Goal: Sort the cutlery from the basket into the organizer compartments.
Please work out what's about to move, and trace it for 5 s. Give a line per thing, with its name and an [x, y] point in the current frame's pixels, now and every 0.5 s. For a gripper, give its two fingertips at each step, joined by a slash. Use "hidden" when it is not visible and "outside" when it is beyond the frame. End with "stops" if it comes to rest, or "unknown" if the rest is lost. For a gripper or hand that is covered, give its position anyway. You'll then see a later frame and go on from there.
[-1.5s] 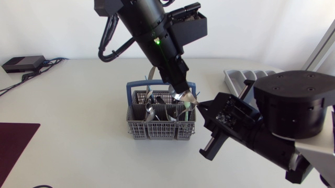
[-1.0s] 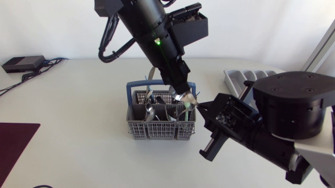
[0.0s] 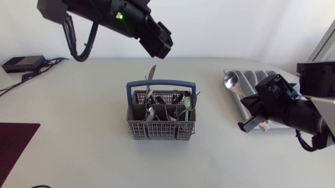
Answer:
steel tablespoon: [245, 99] [249, 92] [253, 85] [256, 77] [255, 82] [254, 86] [254, 87] [254, 87] [254, 87] hidden hidden
robot's left gripper: [161, 39]/[172, 52] [144, 62]/[155, 77] [140, 73]/[151, 88] [141, 81]/[151, 98] [144, 86]/[153, 104] [148, 92]/[156, 111] [156, 100]/[164, 120] [160, 102]/[169, 120] [157, 97]/[165, 115] [154, 96]/[163, 114] [152, 97]/[161, 114]
robot's right gripper: [240, 102]/[241, 101] [257, 92]/[258, 91] [257, 85]/[257, 85] [254, 79]/[254, 79] [253, 87]/[253, 87] [251, 89]/[257, 89] [255, 82]/[269, 80] [243, 90]/[259, 85] [214, 108]/[230, 100] [200, 109]/[214, 100] [191, 106]/[202, 99]

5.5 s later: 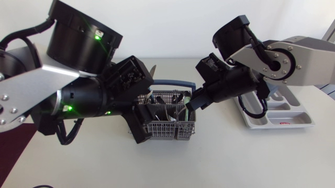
steel fork: [182, 112] [180, 110] [182, 99] [190, 88] [197, 88] [200, 91] [201, 94] [200, 95] [197, 86] [192, 63] [190, 58]
robot's left gripper: [149, 96]/[158, 114] [148, 96]/[157, 113] [148, 94]/[156, 112] [152, 91]/[161, 109] [176, 92]/[184, 113] [183, 104]/[189, 123] [187, 114]/[189, 121] [189, 119]/[189, 120] [185, 111]/[185, 111] [184, 90]/[184, 90] [184, 83]/[184, 83]
robot's right gripper: [191, 103]/[194, 101] [189, 101]/[189, 101] [189, 91]/[189, 91] [206, 66]/[206, 66] [215, 77]/[215, 77] [217, 79]/[217, 79] [218, 81]/[218, 81] [215, 81]/[215, 81] [217, 69]/[229, 55] [200, 77]/[215, 68] [186, 58]/[199, 56]

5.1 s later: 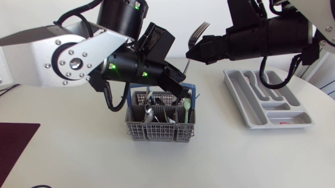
steel fork: [189, 58] [188, 54] [187, 56] [206, 56] [240, 66] [274, 75] [284, 74] [277, 78] [269, 81] [269, 85] [269, 87]
robot's left gripper: [184, 82]/[184, 82] [184, 79]/[184, 79] [183, 77]/[186, 80] [172, 64]/[186, 74] [153, 71]/[167, 86] [151, 88]/[162, 108] [149, 92]/[157, 114] [147, 97]/[155, 118] [147, 97]/[155, 119] [144, 97]/[153, 119] [145, 103]/[152, 127]
robot's right gripper: [184, 56]/[196, 54] [182, 57]/[187, 56] [182, 59]/[183, 59] [200, 57]/[200, 57] [253, 67]/[253, 67] [270, 76]/[270, 76] [280, 73]/[281, 73] [274, 78]/[275, 78] [267, 83]/[267, 83] [263, 88]/[264, 88] [262, 81]/[272, 80]

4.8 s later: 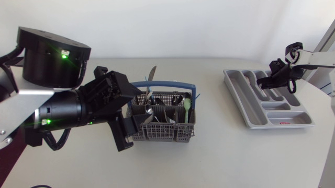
steel tablespoon: [147, 121] [147, 121] hidden hidden [135, 99] [130, 86] [154, 87] [188, 95] [202, 105] [205, 113] [205, 123]
robot's left gripper: [143, 98]/[151, 121] [145, 103]/[153, 128] [145, 114]/[153, 135] [152, 114]/[154, 117] [144, 108]/[144, 108] [132, 84]/[132, 84] [154, 84]/[155, 85] [193, 97]/[193, 97] [209, 109]/[210, 109] [212, 118]/[212, 119] [211, 119]/[212, 120]
robot's right gripper: [261, 89]/[269, 88] [249, 84]/[261, 80] [225, 92]/[237, 84] [226, 97]/[238, 89] [226, 98]/[238, 89] [227, 100]/[239, 90] [227, 98]/[239, 85] [219, 126]/[226, 107] [206, 141]/[210, 118] [199, 136]/[201, 124] [197, 136]/[197, 134]

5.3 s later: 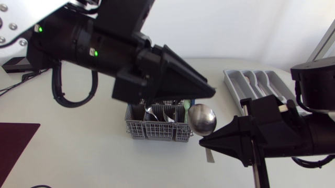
steel tablespoon: [205, 130] [240, 99] [263, 71] [260, 73] [254, 78] [255, 83] [254, 85] stops
robot's left gripper: [205, 89]/[213, 102] [150, 35]/[166, 42] [133, 75]/[147, 91] [134, 82]/[148, 100] [134, 84]/[147, 102] [135, 86]/[149, 105] [138, 88]/[151, 108] [149, 104]/[160, 125] [157, 96]/[171, 113] [152, 87]/[168, 103] [151, 99]/[166, 112]
robot's right gripper: [199, 145]/[199, 145] [233, 112]/[233, 112] [259, 74]/[259, 74] [260, 75]/[260, 75] [253, 83]/[253, 83] [253, 85]/[254, 85] [250, 86]/[258, 85] [254, 81]/[267, 79] [245, 95]/[260, 90] [244, 103]/[258, 97] [241, 105]/[255, 98]

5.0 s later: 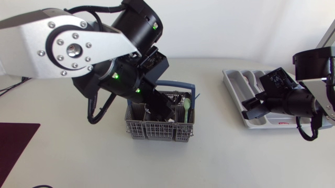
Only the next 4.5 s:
dark metal fork: [166, 117] [166, 117] [166, 117] [166, 117] [166, 117] [166, 117] hidden hidden hidden [178, 97]
robot's left gripper: [151, 99]/[166, 112] [157, 105]/[176, 117] [154, 104]/[172, 118] [151, 104]/[168, 117] [143, 101]/[160, 115] [130, 107]/[147, 122] [125, 99]/[144, 112] [126, 96]/[147, 110] [119, 93]/[144, 102] [125, 98]/[150, 106]
robot's right gripper: [241, 105]/[255, 98] [232, 112]/[246, 103] [232, 114]/[245, 105] [230, 117]/[243, 108] [199, 125]/[212, 112] [163, 132]/[175, 118] [159, 123]/[170, 112] [163, 115]/[168, 111] [165, 111]/[165, 111] [173, 97]/[174, 96]

